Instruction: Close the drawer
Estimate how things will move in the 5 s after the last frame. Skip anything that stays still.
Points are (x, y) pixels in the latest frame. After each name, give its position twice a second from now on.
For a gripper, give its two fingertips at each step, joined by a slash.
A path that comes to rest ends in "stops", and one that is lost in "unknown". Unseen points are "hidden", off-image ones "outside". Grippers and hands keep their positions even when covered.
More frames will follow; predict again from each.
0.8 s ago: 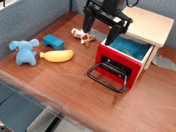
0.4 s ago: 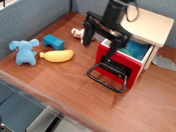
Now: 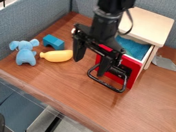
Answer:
red drawer with black handle: (123, 61) (124, 60) (124, 60) (126, 58) (128, 56) (128, 56) (128, 56) (130, 53) (135, 48) stops
black robot gripper: (76, 61)/(99, 76) (80, 67)/(101, 80) (84, 72)/(104, 83) (88, 73)/(107, 83) (91, 71)/(110, 81) (93, 63)/(114, 71) (95, 58)/(115, 65) (97, 55)/(117, 62) (104, 51)/(123, 57) (105, 50)/(124, 57) (104, 48)/(123, 55)

